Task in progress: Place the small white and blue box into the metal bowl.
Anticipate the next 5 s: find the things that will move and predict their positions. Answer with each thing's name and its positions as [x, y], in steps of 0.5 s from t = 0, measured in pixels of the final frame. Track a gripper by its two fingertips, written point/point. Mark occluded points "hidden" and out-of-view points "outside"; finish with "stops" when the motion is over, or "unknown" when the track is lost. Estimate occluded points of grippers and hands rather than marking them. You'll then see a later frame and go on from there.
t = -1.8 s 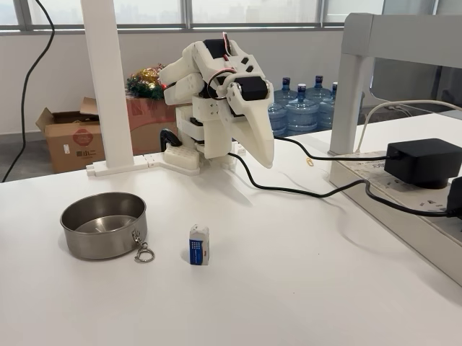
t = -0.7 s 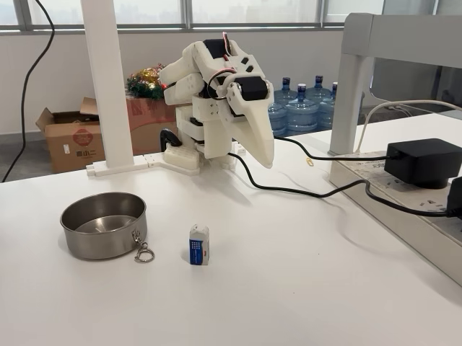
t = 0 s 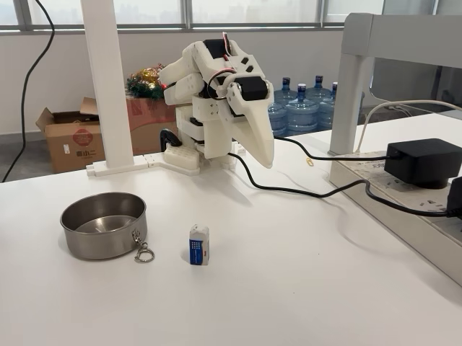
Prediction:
gripper: [272, 166]/[272, 166] [272, 166]/[272, 166] [272, 166]/[272, 166] [257, 164]/[257, 164] [225, 148]/[225, 148] [205, 157]/[205, 157] [204, 171]/[204, 171] [204, 181]/[204, 181] [204, 174]/[177, 173] [204, 191]/[166, 190] [207, 210]/[169, 210]

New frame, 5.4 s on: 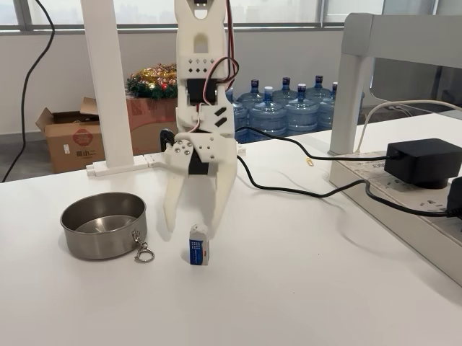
gripper: [214, 228]/[178, 229] [214, 236]/[177, 237] [221, 243]/[182, 245] [222, 251]/[182, 253] [222, 251]/[182, 253] [222, 253]/[183, 255] [221, 254]/[193, 255] [220, 255]/[191, 257] [209, 257]/[183, 258] [204, 256]/[195, 256] [202, 254]/[194, 254]

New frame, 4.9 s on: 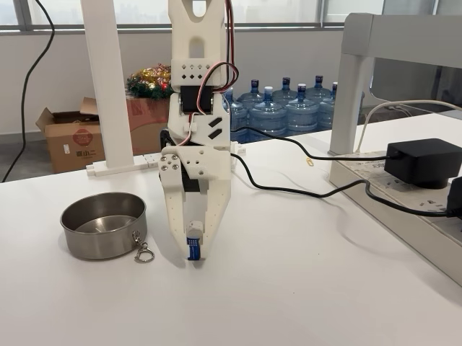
small white and blue box: [195, 241] [162, 214] [120, 189] [113, 203] [128, 229] stops
gripper: [202, 256]/[194, 256] [170, 212]/[160, 212] [99, 179]/[91, 178] [88, 178]/[78, 176] [91, 174]/[75, 170] [130, 148]/[129, 148] [238, 71]/[238, 71] [334, 100]/[334, 100] [299, 145]/[299, 145] [272, 165]/[272, 165] [272, 165]/[272, 165]

